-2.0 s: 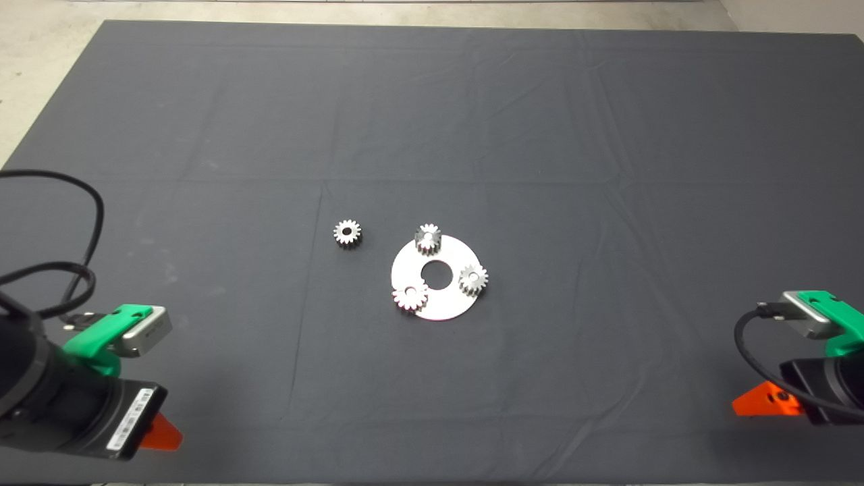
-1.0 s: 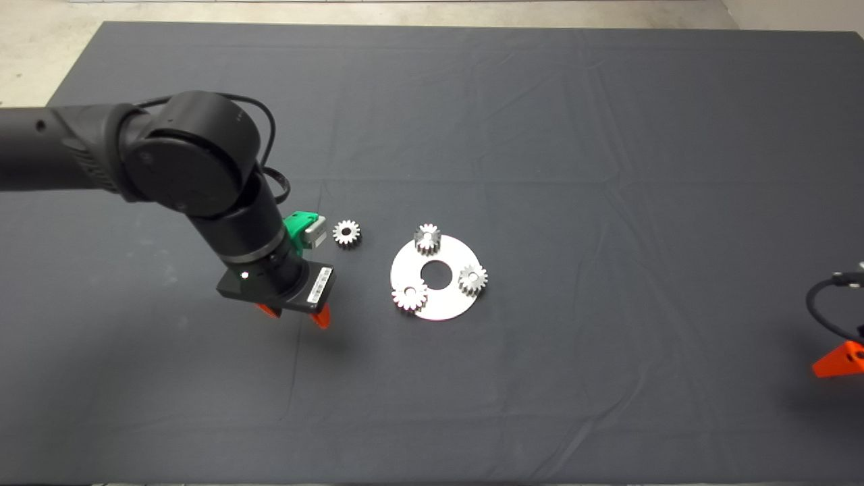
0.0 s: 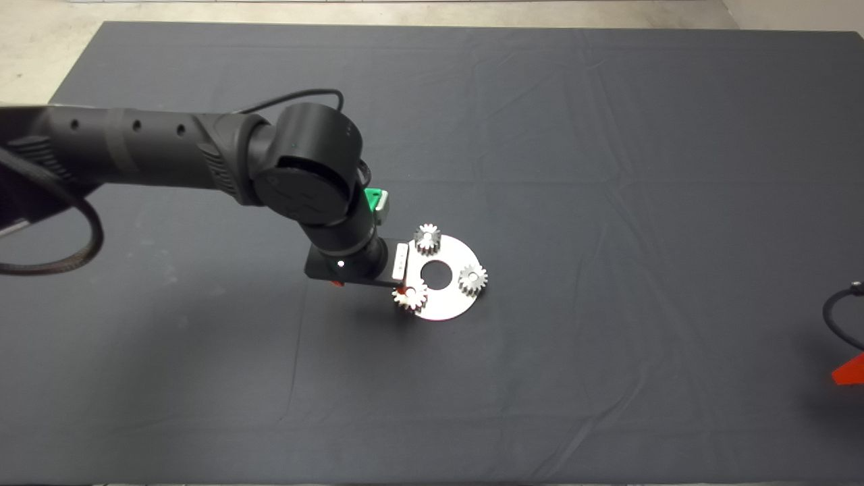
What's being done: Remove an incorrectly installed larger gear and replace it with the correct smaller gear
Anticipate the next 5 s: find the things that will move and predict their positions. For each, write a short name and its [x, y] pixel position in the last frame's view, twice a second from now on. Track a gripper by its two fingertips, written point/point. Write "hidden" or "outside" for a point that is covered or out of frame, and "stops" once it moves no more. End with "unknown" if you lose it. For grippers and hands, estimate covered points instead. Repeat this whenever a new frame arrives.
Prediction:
robot's left gripper: [351, 285]/[399, 288] [375, 289]/[432, 292] [390, 296]/[445, 298] [389, 292]/[443, 295] [387, 294]/[439, 298] [388, 295]/[435, 298] [390, 295]/[432, 298] [394, 296]/[430, 299] stops
robot's right gripper: [845, 379]/outside [843, 379]/outside [843, 379]/outside [839, 386]/outside [843, 390]/outside [844, 393]/outside [842, 396]/outside [841, 400]/outside [840, 402]/outside stops

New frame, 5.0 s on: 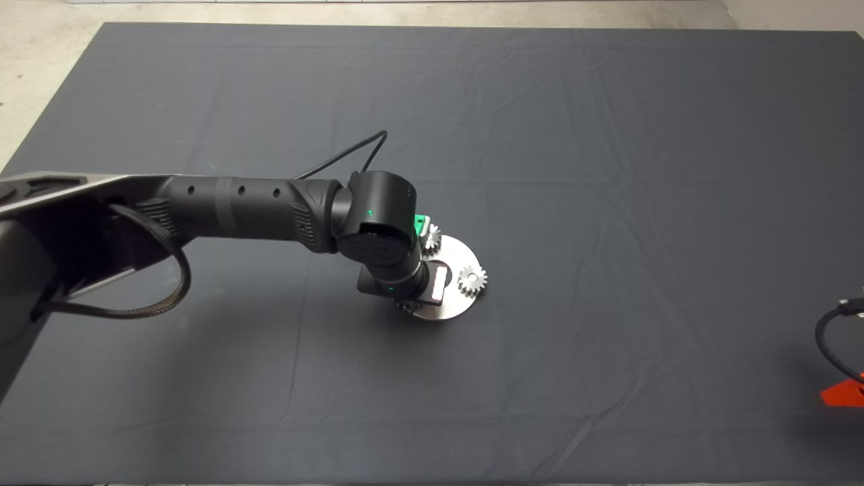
larger silver gear: [410, 296] [405, 291] [467, 283] [395, 250] [333, 221] hidden hidden hidden [305, 274] stops
robot's left gripper: [399, 294]/[424, 297] [392, 292]/[417, 296] [455, 275]/[483, 283] [430, 249]/[458, 255] [317, 226]/[345, 228] [285, 266]/[312, 266] [289, 280]/[315, 282] [298, 273]/[324, 277] [289, 264]/[322, 269] [285, 242]/[326, 250] [304, 219]/[344, 230]
robot's right gripper: [834, 399]/outside [833, 398]/outside [823, 391]/outside [807, 383]/outside [786, 384]/[855, 372] [777, 379]/[845, 368] [774, 378]/[844, 369] [763, 378]/[833, 370] [761, 380]/[830, 372] [760, 403]/[829, 393] [759, 426]/[828, 416]

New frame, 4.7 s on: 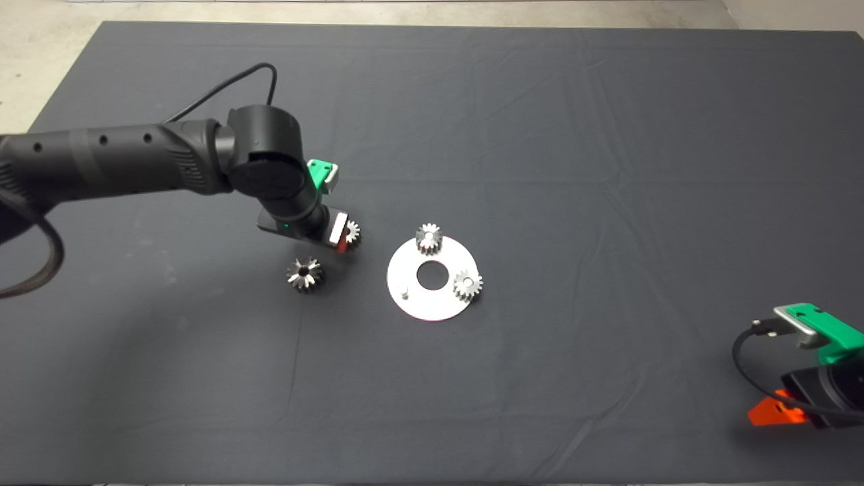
smaller silver gear: [348, 234] hidden hidden [355, 213] stops
robot's left gripper: [297, 235]/[340, 245] [309, 210]/[349, 223] [315, 224]/[356, 238] [295, 263]/[339, 279] [331, 230]/[375, 244] [331, 207]/[374, 218] [333, 202]/[375, 212] [337, 215]/[377, 225] [343, 211]/[382, 221] [344, 211]/[376, 219] [342, 212]/[368, 218]

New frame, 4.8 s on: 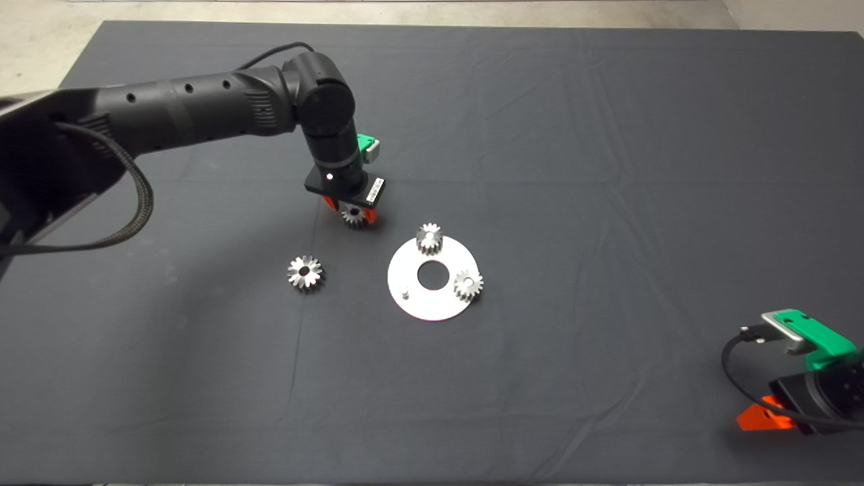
smaller silver gear: [354, 213] [350, 206] [346, 198] [345, 198] [357, 231] [371, 261] [400, 249] [406, 248] [403, 269] [404, 286] [402, 285]
robot's left gripper: [343, 211]/[371, 218] [345, 213]/[365, 218] [337, 217]/[355, 222] [338, 176]/[354, 180] [362, 191]/[377, 195] [367, 255]/[385, 259] [395, 252]/[413, 256] [405, 243]/[421, 248] [400, 257]/[416, 262] [401, 281]/[416, 286] [400, 281]/[415, 286]
robot's right gripper: [748, 424]/[816, 413] [748, 424]/[815, 413] [748, 424]/[815, 413] [748, 424]/[815, 413] [747, 416]/[815, 405] [745, 394]/[812, 383] [745, 399]/[812, 386] [751, 410]/[818, 396] [761, 416]/[831, 404] [786, 423]/[863, 416] [788, 424]/outside

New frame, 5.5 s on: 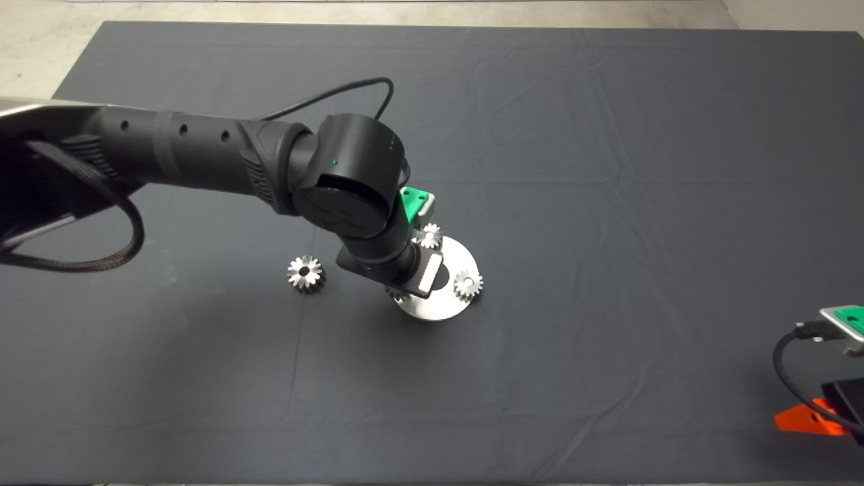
robot's left gripper: [397, 281]/[412, 286] [398, 288]/[413, 293] [397, 284]/[411, 288] [398, 283]/[411, 288] [401, 281]/[415, 285] [400, 282]/[414, 287] [400, 287]/[414, 291] [399, 288]/[416, 293] [394, 293]/[419, 300] [392, 290]/[426, 303] [332, 248]/[374, 261]
robot's right gripper: [787, 424]/outside [787, 424]/[863, 417] [786, 424]/[863, 416] [784, 423]/[860, 415] [784, 423]/[859, 415] [778, 422]/[852, 413] [775, 422]/[849, 412] [770, 421]/[842, 410] [766, 420]/[837, 408] [765, 420]/[835, 408] [772, 344]/[847, 333]

